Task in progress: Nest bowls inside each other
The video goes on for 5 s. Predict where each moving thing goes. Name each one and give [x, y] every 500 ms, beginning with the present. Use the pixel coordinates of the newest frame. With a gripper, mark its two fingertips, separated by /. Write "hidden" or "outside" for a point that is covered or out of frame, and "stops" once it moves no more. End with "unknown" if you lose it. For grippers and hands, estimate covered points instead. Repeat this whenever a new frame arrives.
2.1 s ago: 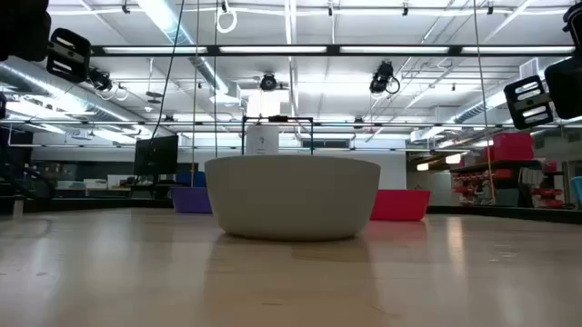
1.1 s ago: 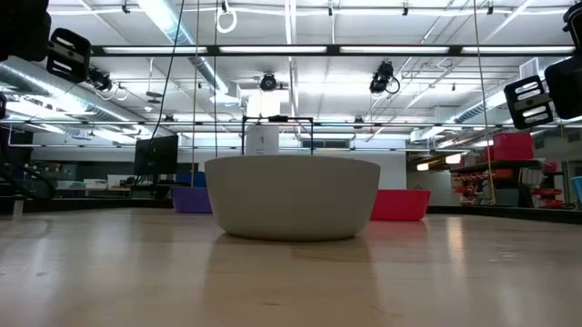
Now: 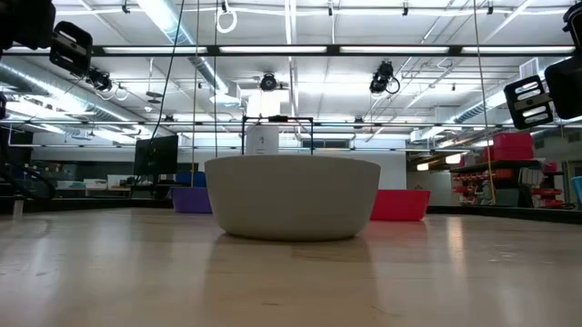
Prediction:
red bowl: [397, 204] [397, 204] [397, 204] [397, 204] [397, 204] [397, 204] [398, 205] [396, 205] [376, 189] [331, 136] [311, 128]
robot's left gripper: outside outside [101, 20]/[92, 10] [131, 69]/[128, 66] [146, 83]/[147, 80] [150, 98]/[151, 95] [148, 109]/[149, 107] stops
robot's right gripper: outside [559, 41]/[518, 63] [478, 63]/[462, 79] [445, 118]/[441, 128] [396, 135]/[397, 143] [380, 182]/[380, 184] [385, 190]/[387, 190] [389, 196]/[390, 196] [360, 181]/[360, 181] [324, 99]/[324, 99] [304, 92]/[304, 92]

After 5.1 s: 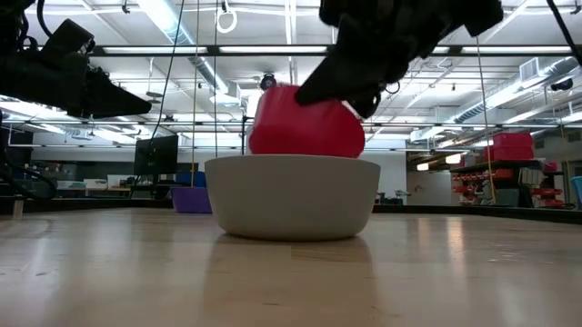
blue bowl: [580, 214] [580, 214] [580, 214] [580, 214] [580, 214] [580, 214] [580, 214] [577, 210] [534, 189] [408, 127] [328, 103]
robot's right gripper: [301, 104]/[301, 104] [300, 110]/[299, 117] [295, 116]/[297, 131] [410, 98]/[410, 112] [580, 137]/[568, 147] outside outside outside [536, 161]/[536, 161] [437, 64]/[437, 64] [343, 91]/[343, 91]

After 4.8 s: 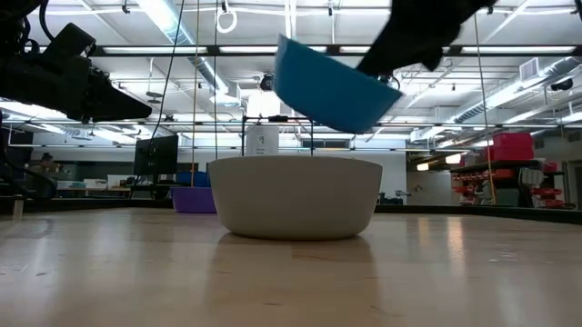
blue bowl: [333, 89] [322, 125] [311, 160] [306, 173] hidden hidden hidden hidden hidden hidden hidden
robot's left gripper: [147, 116]/[149, 113] [147, 116]/[149, 113] [147, 116]/[149, 113] [147, 116]/[149, 114] [147, 116]/[149, 113] [154, 117]/[157, 115] [170, 110]/[173, 106] [182, 123]/[186, 120] [188, 132]/[192, 129] [190, 128]/[194, 124] [222, 161]/[228, 160]
robot's right gripper: [358, 74]/[358, 74] [338, 115]/[338, 115] [334, 163]/[334, 163] [328, 159]/[330, 164] [285, 107]/[293, 119] [286, 70]/[285, 81] [379, 21]/[376, 31] [424, 84]/[417, 90] [462, 73]/[449, 81] [474, 72]/[459, 79] [470, 79]/[456, 88]

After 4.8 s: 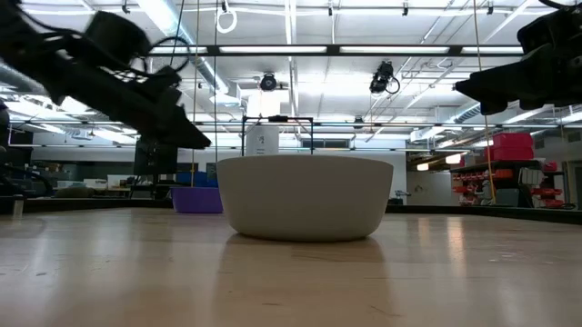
purple bowl: [199, 200] [199, 200] [199, 200] [199, 200] [206, 198] [213, 197] [219, 195] [266, 127] [285, 99] [306, 86] [304, 114]
robot's left gripper: [206, 147]/[212, 145] [226, 168]/[235, 170] [221, 180]/[232, 178] [220, 182]/[230, 180] [219, 201]/[229, 202] [220, 200]/[224, 200] [245, 189]/[245, 189] [273, 126]/[273, 126] [292, 68]/[292, 67] [292, 45]/[292, 44] [299, 91]/[299, 91]

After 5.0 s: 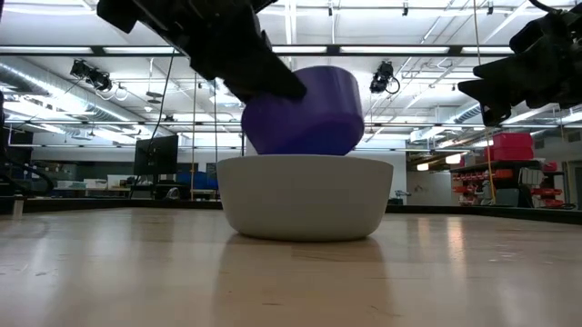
purple bowl: [304, 114] [295, 152] [299, 149] [301, 152] [300, 155] [300, 155] [300, 155] hidden hidden hidden hidden
robot's left gripper: [299, 91]/[299, 91] [290, 143]/[290, 143] [300, 134]/[292, 125] [303, 143]/[302, 138] [317, 124]/[315, 116] [347, 78]/[347, 77] [344, 86]/[344, 86] [367, 127]/[367, 127] [318, 114]/[318, 114] [82, 95]/[82, 95] outside
robot's right gripper: [473, 74]/[459, 88] [472, 75]/[458, 89] [472, 79]/[457, 93] [472, 79]/[458, 93] [472, 79]/[458, 93] [472, 79]/[458, 93] [472, 79]/[458, 93] [472, 79]/[457, 93] [472, 80]/[458, 94] [470, 87]/[457, 102] [477, 82]/[461, 99]

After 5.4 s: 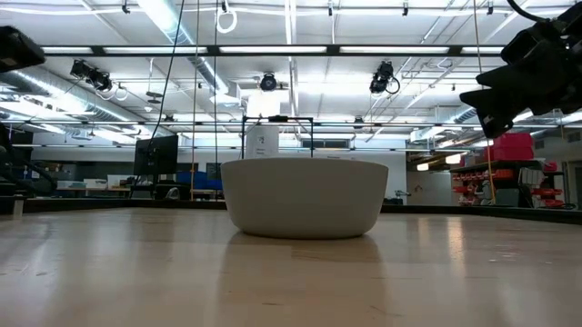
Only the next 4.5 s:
yellow bowl: hidden hidden hidden [104, 120] [265, 99] [285, 94] [293, 83] [301, 56] [297, 118] [303, 142]
robot's left gripper: outside outside outside [179, 87]/[179, 87] [266, 81]/[266, 81] [294, 104]/[294, 104] [300, 98]/[300, 98] [310, 84]/[310, 83] [303, 134]/[303, 134] [309, 151]/[309, 151]
robot's right gripper: [477, 82]/[461, 99] [479, 82]/[462, 99] [479, 83]/[462, 100] [479, 83]/[462, 99] [478, 83]/[462, 100] [478, 93]/[462, 110] [477, 106]/[463, 123] [480, 105]/[465, 122] [483, 101]/[467, 119] [487, 102]/[469, 121]

